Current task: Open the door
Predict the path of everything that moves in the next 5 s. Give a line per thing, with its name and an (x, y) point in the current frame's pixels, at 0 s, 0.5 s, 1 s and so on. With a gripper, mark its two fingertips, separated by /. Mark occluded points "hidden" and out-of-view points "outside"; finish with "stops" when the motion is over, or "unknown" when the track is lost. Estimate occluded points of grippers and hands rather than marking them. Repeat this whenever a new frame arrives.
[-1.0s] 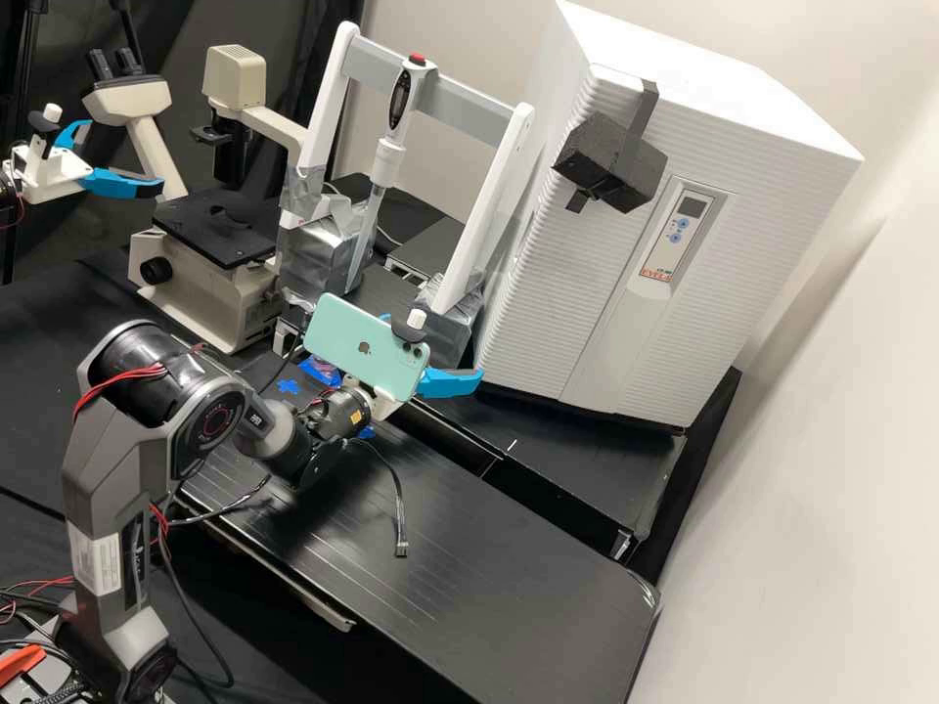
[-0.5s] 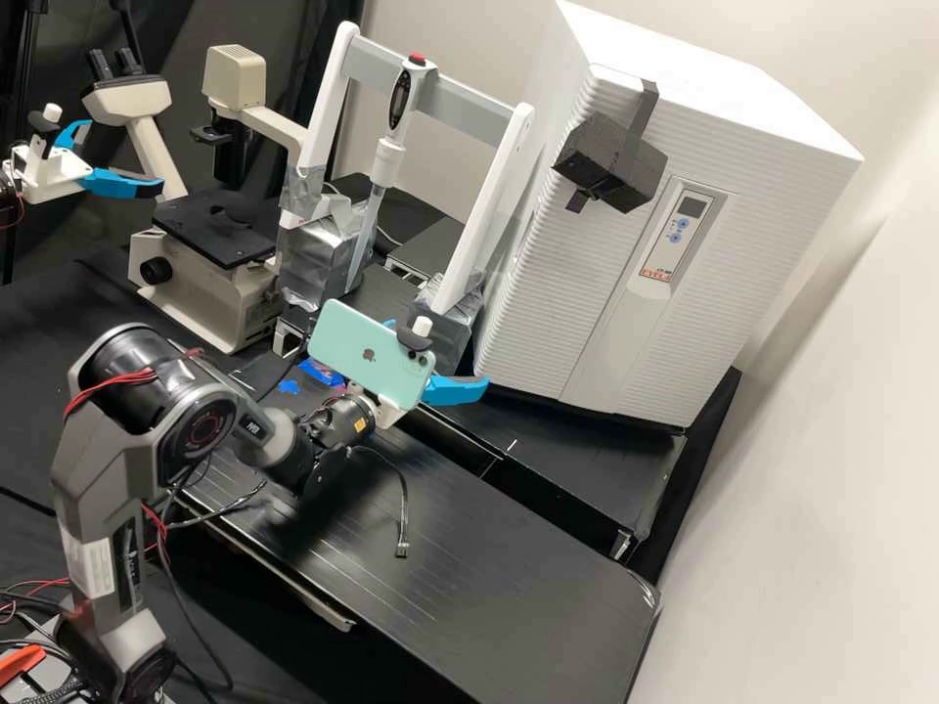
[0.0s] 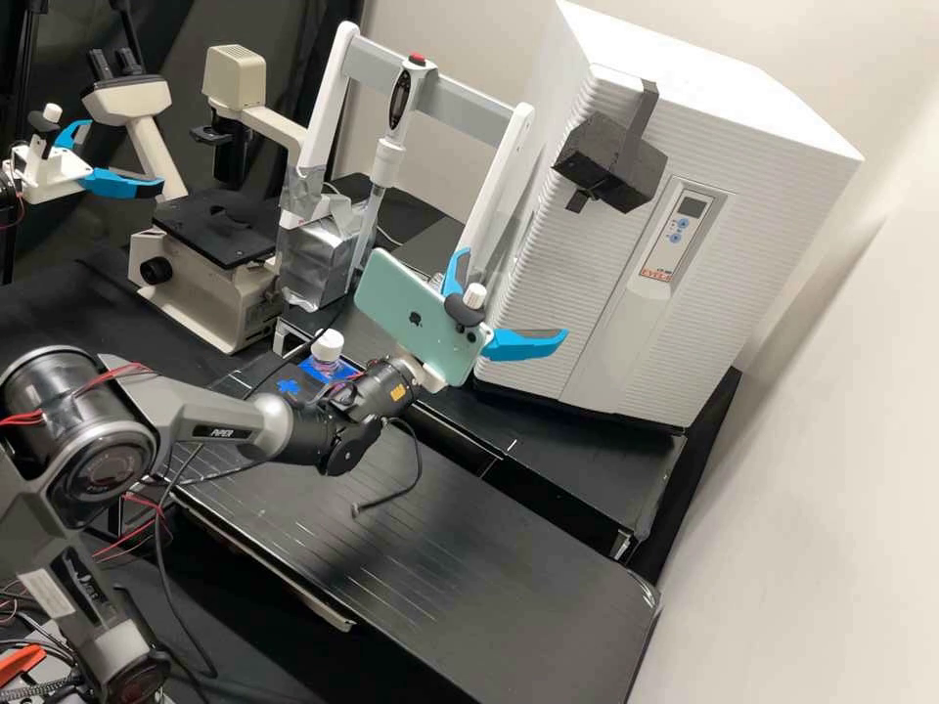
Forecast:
white ribbed incubator door: (654, 255) (654, 255) (654, 255) (654, 255) (654, 255) (654, 255) (654, 255) (654, 255) (656, 257) (662, 266) (670, 277)
right gripper: (468, 249)/(568, 331) (503, 213)/(597, 295) (510, 215)/(600, 293) (517, 218)/(603, 291) (518, 220)/(600, 285) (509, 219)/(589, 272) (502, 217)/(578, 261) (521, 229)/(572, 263) (524, 241)/(563, 265) (535, 263)/(569, 287) (552, 289)/(580, 312)

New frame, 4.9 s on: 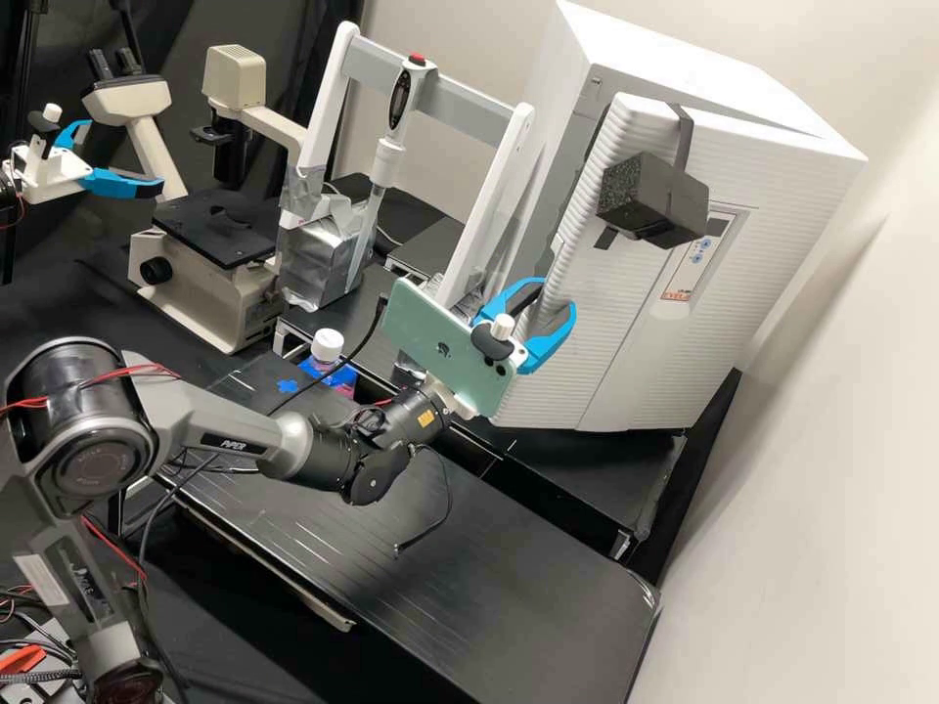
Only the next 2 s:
white ribbed incubator door: (666, 273) (687, 296) (703, 312) (719, 328) (729, 337)
right gripper: (544, 280)/(574, 304) (581, 323)/(603, 346) (513, 322)/(536, 346) (446, 322)/(470, 345) (405, 321)/(430, 345)

